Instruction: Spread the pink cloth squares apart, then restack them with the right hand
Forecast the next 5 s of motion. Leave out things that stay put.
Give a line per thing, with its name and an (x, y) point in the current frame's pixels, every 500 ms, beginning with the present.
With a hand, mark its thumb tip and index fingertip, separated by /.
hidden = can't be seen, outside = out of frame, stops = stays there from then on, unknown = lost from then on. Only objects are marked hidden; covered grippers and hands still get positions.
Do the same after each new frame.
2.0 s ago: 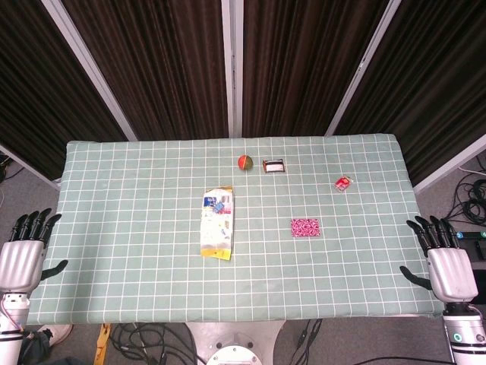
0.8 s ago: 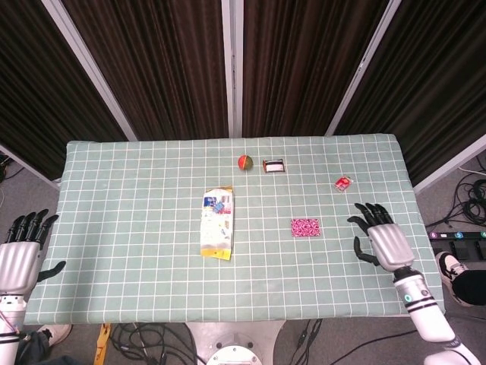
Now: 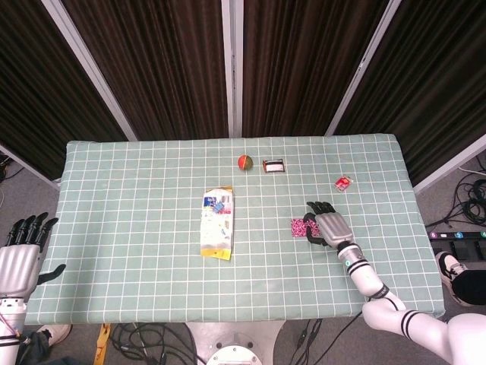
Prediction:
pink patterned cloth square: (305, 227) (305, 229) (308, 248) (311, 254) (310, 254) (308, 254) (308, 254) (306, 254) (301, 255) (298, 255) (302, 261)
pink patterned cloth square: (305, 227) (305, 228) (307, 238) (308, 241) (308, 241) (303, 240) (301, 240) (296, 242) (283, 245) (276, 250) (276, 250)
right robot hand: (308, 227)/(305, 221) (307, 230)/(303, 224) (311, 247)/(306, 242) (320, 241)/(315, 236) (326, 240)/(323, 236) (320, 241)/(316, 236) (314, 240)/(311, 234) (314, 242)/(310, 238) (299, 244)/(295, 240) (294, 246)/(290, 241) (305, 256)/(300, 250)

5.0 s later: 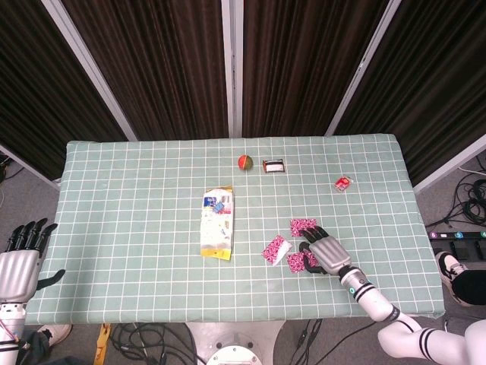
pink patterned cloth square: (304, 227) (304, 227) (304, 227) (304, 227) (304, 227) (305, 228) (305, 235) (300, 252) (298, 260) stops
right robot hand: (305, 256)/(300, 250) (305, 242)/(303, 227) (301, 236)/(301, 218) (301, 236)/(302, 217) (301, 238)/(301, 218) (302, 238)/(302, 218) (303, 244)/(303, 226) (298, 262)/(297, 243) (298, 270)/(293, 250) (300, 271)/(293, 251) (293, 265)/(285, 243)

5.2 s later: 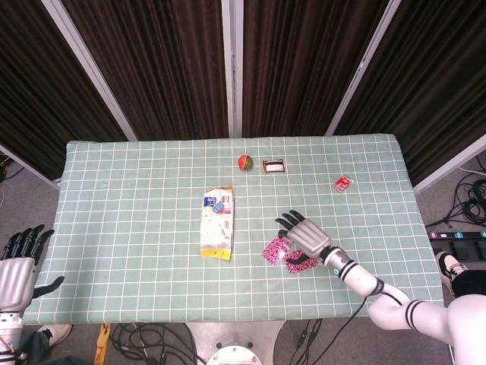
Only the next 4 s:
pink patterned cloth square: (276, 250) (276, 250) (274, 249) (275, 248) (276, 246) (290, 246) (299, 258) stops
right robot hand: (287, 261)/(279, 237) (280, 261)/(271, 240) (279, 259)/(269, 240) (279, 256)/(269, 238) (280, 255)/(271, 236) (293, 255)/(286, 234) (303, 268)/(298, 247) stops

